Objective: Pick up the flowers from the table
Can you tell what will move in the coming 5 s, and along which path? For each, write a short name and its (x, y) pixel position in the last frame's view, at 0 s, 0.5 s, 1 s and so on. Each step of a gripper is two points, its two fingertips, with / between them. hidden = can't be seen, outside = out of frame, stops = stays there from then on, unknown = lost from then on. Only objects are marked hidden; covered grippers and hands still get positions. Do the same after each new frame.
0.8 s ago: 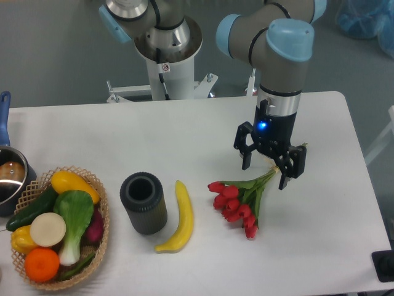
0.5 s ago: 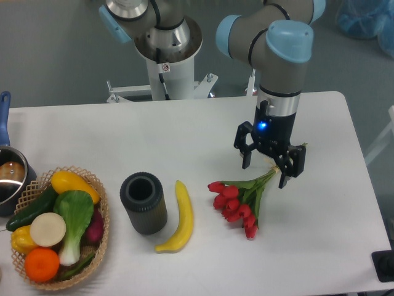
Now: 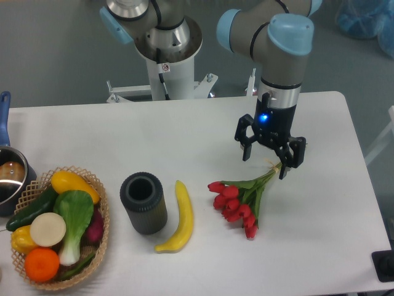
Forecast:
gripper: (281, 175)/(248, 159) (290, 179)/(255, 163) (304, 185)/(270, 169) (300, 188)/(270, 170) (281, 190)/(255, 169) (275, 187)/(251, 167) (270, 188)/(246, 167) (271, 189)/(246, 168) stops

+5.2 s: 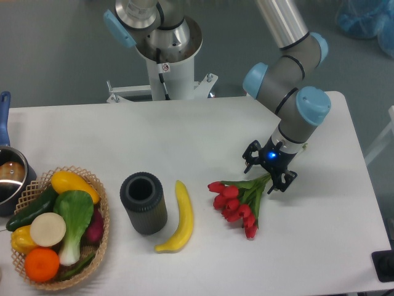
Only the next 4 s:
red tulip bouquet: (245, 197) (245, 197) (244, 195) (245, 195) (245, 196) (246, 197) (248, 193) (252, 181) (254, 175)
gripper: (269, 190)/(248, 172) (265, 190)/(249, 176) (264, 189)/(252, 178) (263, 187)/(254, 179) (265, 185)/(257, 178) (267, 187)/(259, 181) (261, 192)/(251, 186) (254, 186)/(242, 179) (260, 182)/(248, 175)

